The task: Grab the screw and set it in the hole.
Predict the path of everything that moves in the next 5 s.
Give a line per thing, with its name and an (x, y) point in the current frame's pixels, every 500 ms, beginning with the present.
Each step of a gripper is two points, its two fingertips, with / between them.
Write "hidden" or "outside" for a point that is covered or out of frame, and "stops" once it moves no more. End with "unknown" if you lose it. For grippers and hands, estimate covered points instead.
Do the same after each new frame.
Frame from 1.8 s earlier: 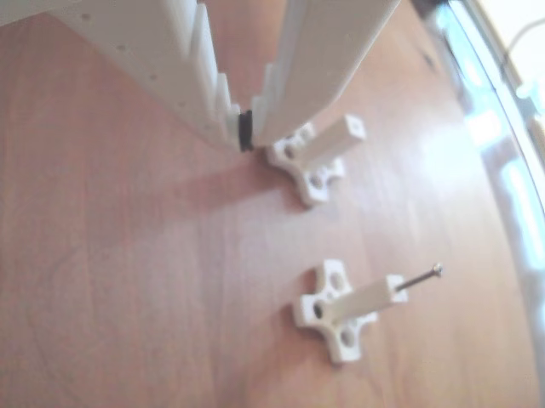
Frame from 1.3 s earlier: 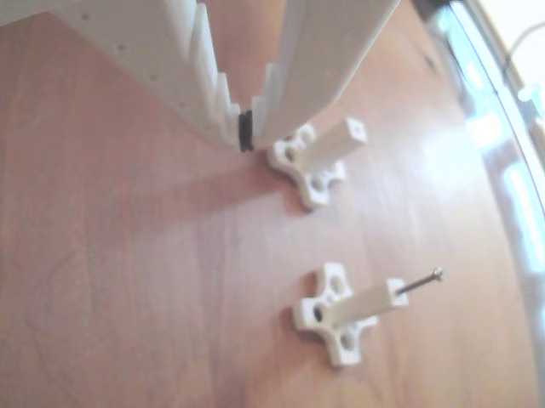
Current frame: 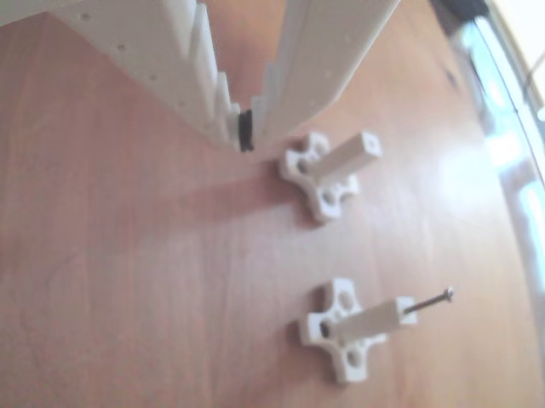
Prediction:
metal screw: (430, 303) (401, 293) (373, 283) (342, 278) (303, 229) (281, 212) (270, 200) (267, 191) (277, 178) (281, 173) (279, 169)
white gripper: (243, 139)/(250, 139) (243, 141)/(250, 141) (243, 143)/(250, 143) (243, 144)/(250, 144) (243, 143)/(250, 143) (245, 143)/(267, 144) (244, 143)/(296, 144) (244, 142)/(307, 145) stops

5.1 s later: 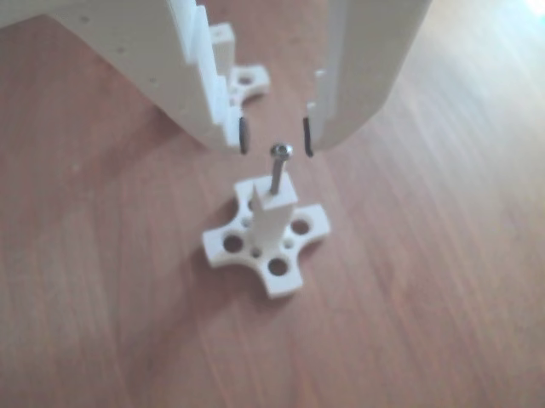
metal screw: (278, 168) (266, 168) (261, 165) (268, 155) (259, 150) stops
white gripper: (244, 142)/(308, 144) (244, 142)/(308, 144) (244, 142)/(308, 144) (244, 141)/(308, 143) (244, 140)/(303, 142) (244, 140)/(271, 141) (244, 141)/(262, 141) stops

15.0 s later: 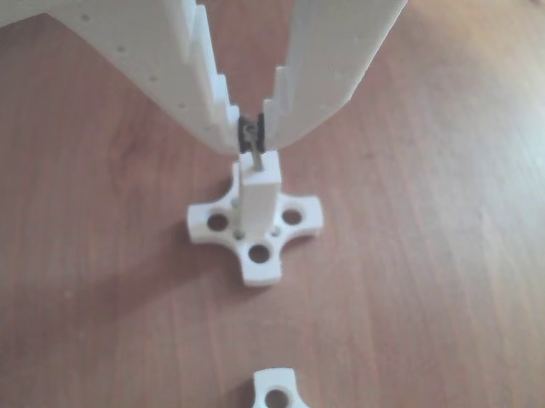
metal screw: (255, 147) (255, 150) (255, 151) (259, 151) (262, 150) (263, 149) (264, 147) (265, 146) (266, 145) (287, 139) (287, 121)
white gripper: (244, 140)/(261, 140) (244, 141)/(264, 141) (244, 140)/(270, 141) (244, 140)/(277, 142) (244, 140)/(283, 142) (244, 140)/(286, 142) (244, 140)/(289, 142) (244, 140)/(294, 142) (244, 140)/(306, 143) (244, 140)/(331, 143) (244, 140)/(358, 142)

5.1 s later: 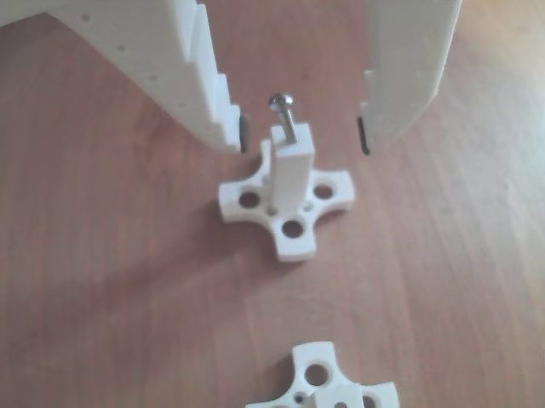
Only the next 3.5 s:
metal screw: (285, 117) (275, 112) (296, 115) (393, 110) (431, 113) (366, 123) (367, 115) (367, 115)
white gripper: (244, 139)/(364, 142) (244, 139)/(336, 142) (244, 140)/(267, 140) (243, 140)/(250, 140) stops

